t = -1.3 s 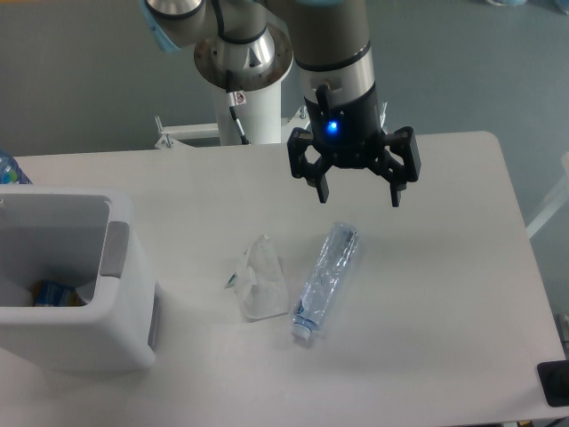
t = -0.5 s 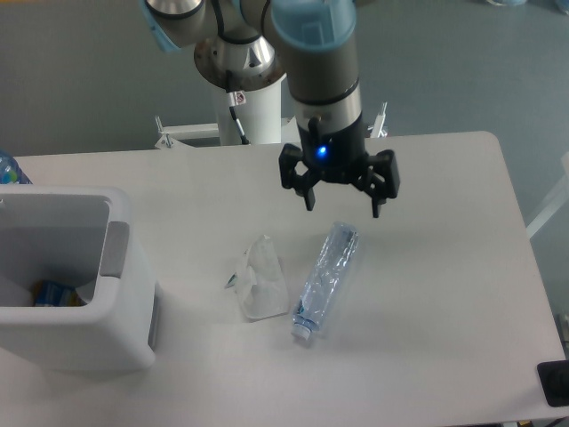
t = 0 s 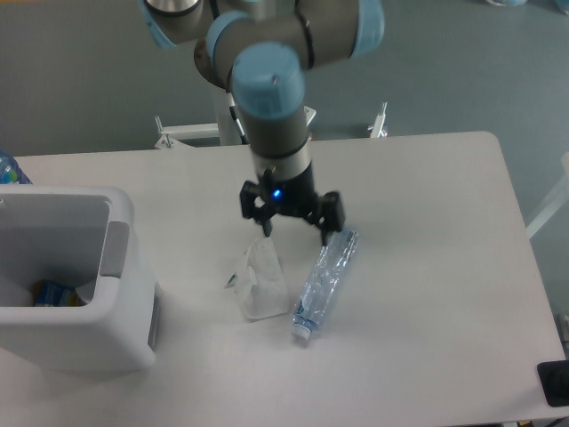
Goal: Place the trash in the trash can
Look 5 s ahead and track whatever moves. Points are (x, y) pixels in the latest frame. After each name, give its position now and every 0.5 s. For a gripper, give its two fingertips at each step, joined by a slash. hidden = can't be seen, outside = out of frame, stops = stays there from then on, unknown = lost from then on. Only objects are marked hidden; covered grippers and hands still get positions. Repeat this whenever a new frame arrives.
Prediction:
crumpled white plastic wrapper: (260, 280) (262, 281) (263, 283) (264, 284) (237, 266) (210, 247) (177, 244) (139, 253) (101, 262) (83, 268) (83, 270)
gripper: (325, 238)/(272, 231) (277, 272)/(229, 258) (267, 293)/(222, 278) (246, 287)/(246, 287) (246, 270)/(246, 270) (232, 226)/(232, 226) (110, 204)/(110, 204) (37, 231)/(24, 224) (58, 241)/outside (138, 269)/(62, 243) (310, 290)/(242, 283)

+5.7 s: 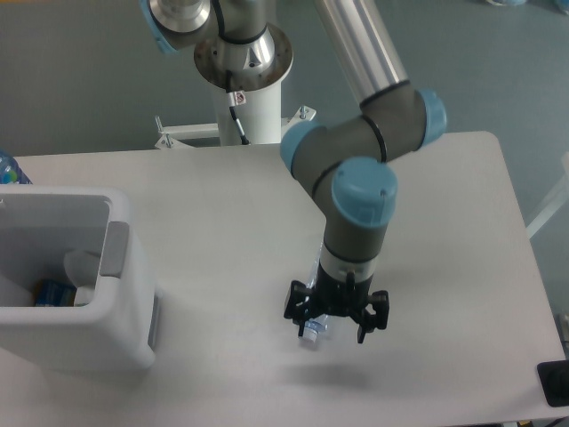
clear plastic bottle: (325, 283) (325, 283) (325, 283) (325, 283) (325, 283) (327, 281) (339, 275) (312, 259) (236, 255) (109, 269) (18, 281)
gripper: (358, 338)/(304, 332) (350, 345)/(299, 339) (334, 348)/(285, 341) (327, 347)/(294, 343) (325, 344)/(294, 339) (317, 344)/(303, 342) (339, 341)/(327, 340) (404, 324)/(389, 327) (264, 291)/(246, 292) (76, 298)/(54, 294) (10, 331)/outside

